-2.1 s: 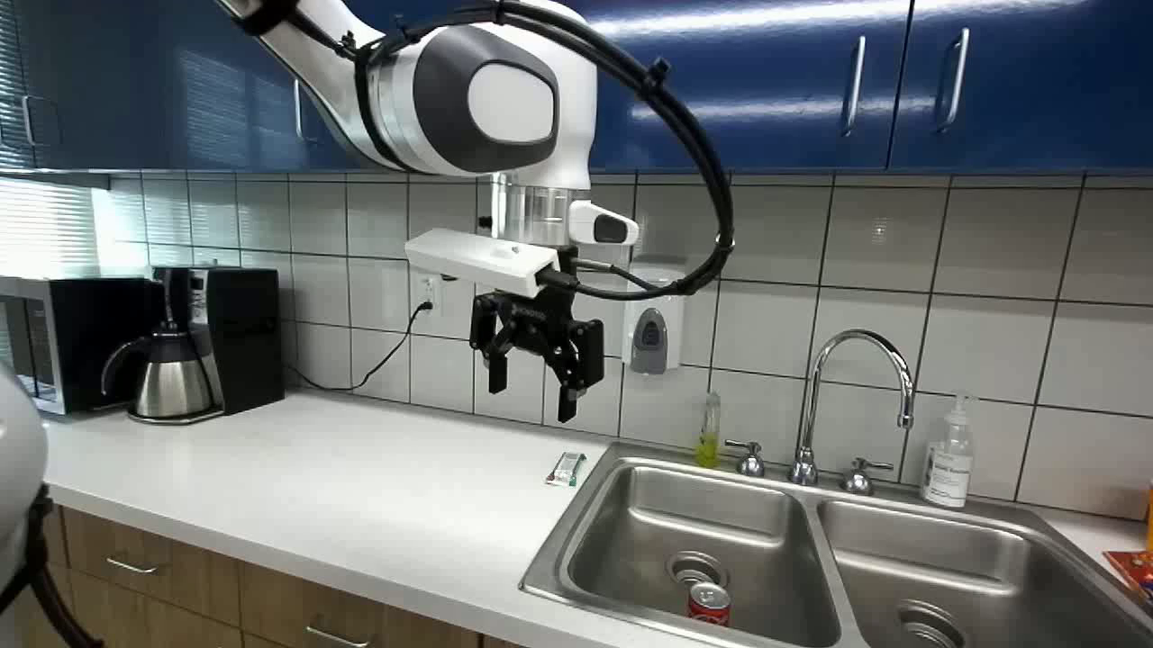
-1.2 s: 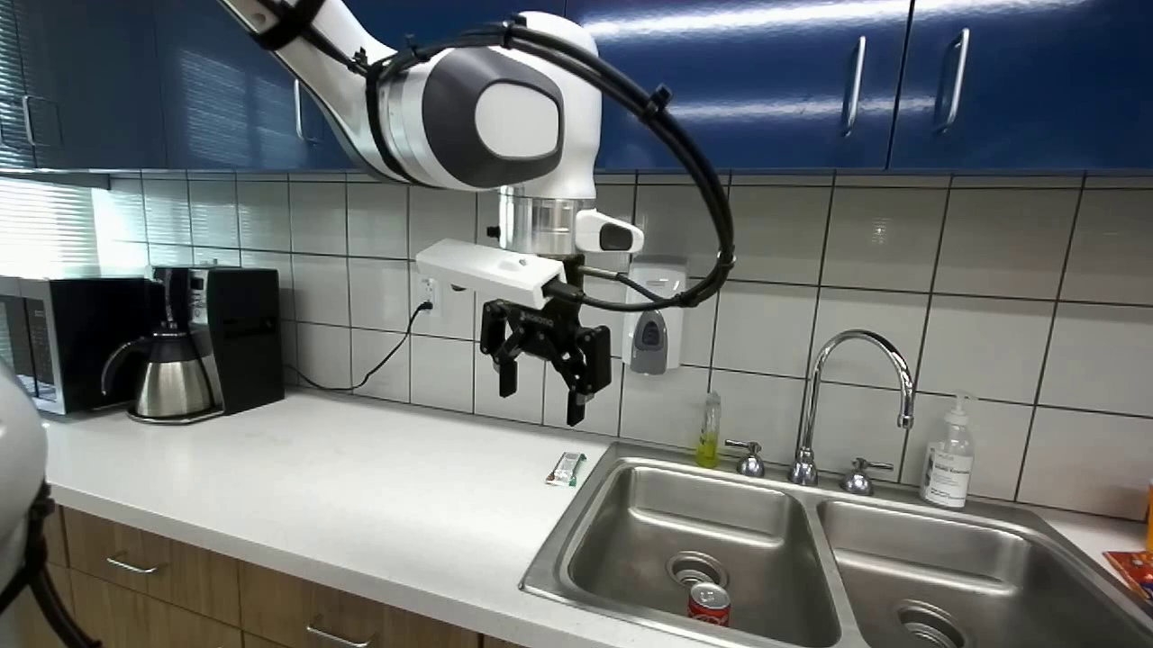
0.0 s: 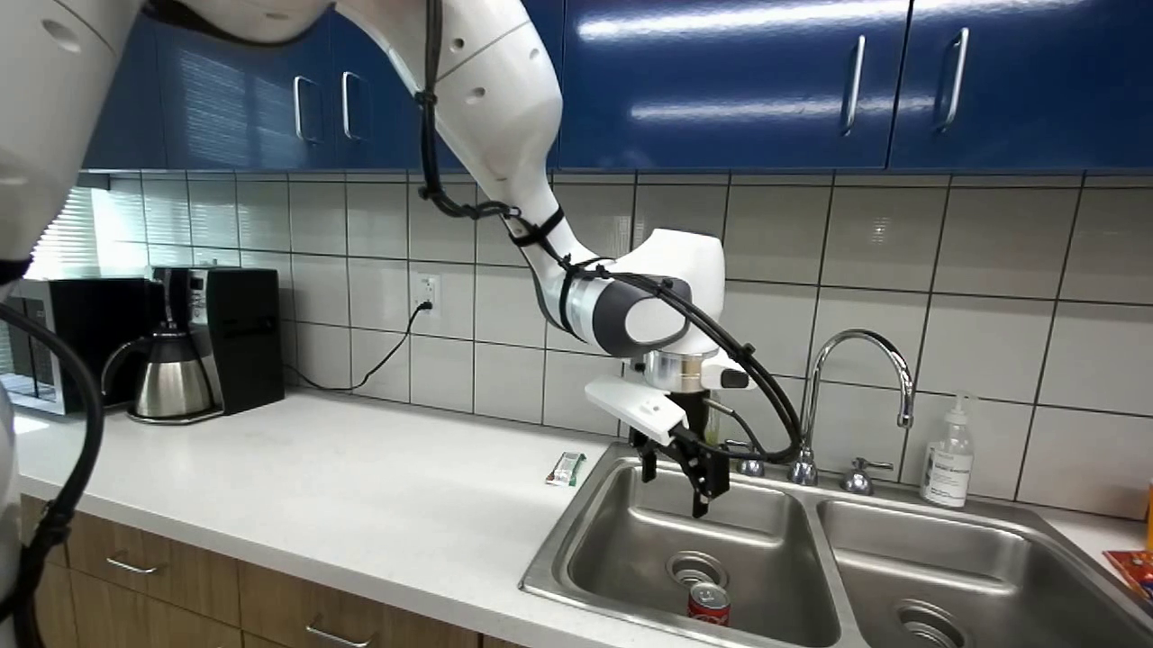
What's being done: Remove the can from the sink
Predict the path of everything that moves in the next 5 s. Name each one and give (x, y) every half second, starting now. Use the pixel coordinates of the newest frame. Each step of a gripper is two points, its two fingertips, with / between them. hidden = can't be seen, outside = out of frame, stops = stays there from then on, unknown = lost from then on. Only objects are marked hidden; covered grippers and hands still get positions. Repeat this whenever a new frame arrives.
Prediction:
red Coca-Cola can: (708, 621) (708, 621) (708, 621) (708, 621) (708, 621) (708, 621) (708, 619) (706, 615) (698, 585) (689, 549) (679, 513)
gripper: (698, 512)/(648, 482) (728, 543)/(677, 513) (738, 590)/(687, 557) (738, 616)/(686, 583) (737, 637)/(685, 602) (739, 639)/(688, 605) (728, 633)/(694, 611) (728, 631)/(695, 608) (732, 589)/(698, 570) (728, 540)/(694, 523) (701, 512)/(666, 497)

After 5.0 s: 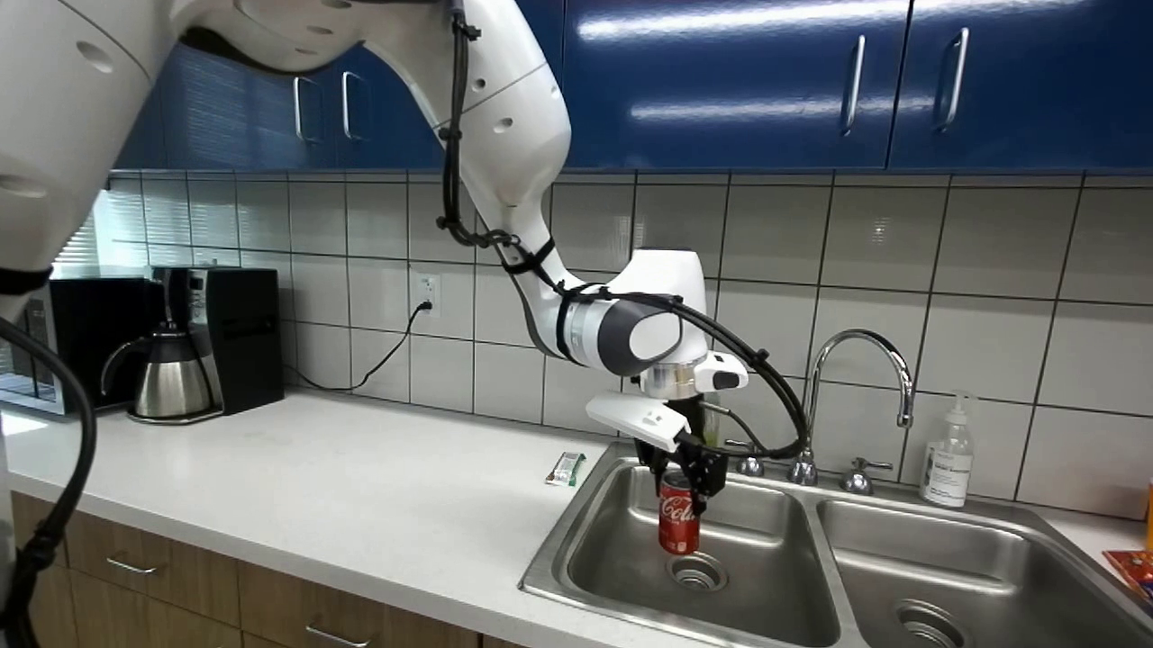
red Coca-Cola can: (679, 513) (620, 505) (557, 504) (518, 508) (495, 515) (493, 519) stops
gripper: (701, 512)/(666, 497) (643, 499)/(608, 486) (574, 496)/(540, 486) (528, 504)/(493, 496) (516, 509)/(481, 501) (515, 513)/(479, 506) (514, 520)/(477, 513) (515, 520)/(478, 513) (526, 519)/(472, 509) (531, 510)/(476, 501) (538, 491)/(483, 483)

